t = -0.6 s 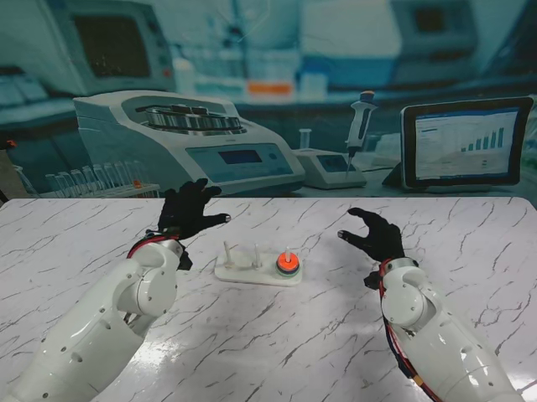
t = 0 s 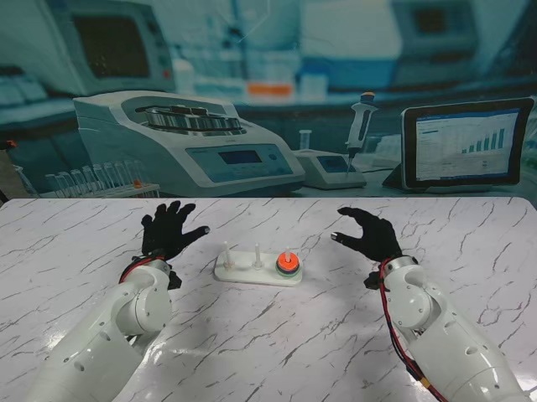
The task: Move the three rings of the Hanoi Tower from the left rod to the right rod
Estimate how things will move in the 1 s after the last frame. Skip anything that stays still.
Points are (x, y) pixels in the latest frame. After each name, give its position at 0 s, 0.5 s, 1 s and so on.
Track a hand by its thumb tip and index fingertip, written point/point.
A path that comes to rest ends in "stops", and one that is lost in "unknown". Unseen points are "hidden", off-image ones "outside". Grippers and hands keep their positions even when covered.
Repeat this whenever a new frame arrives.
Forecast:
left robot hand: (208, 229)/(194, 206) (207, 236)/(193, 214) (207, 239)/(193, 217)

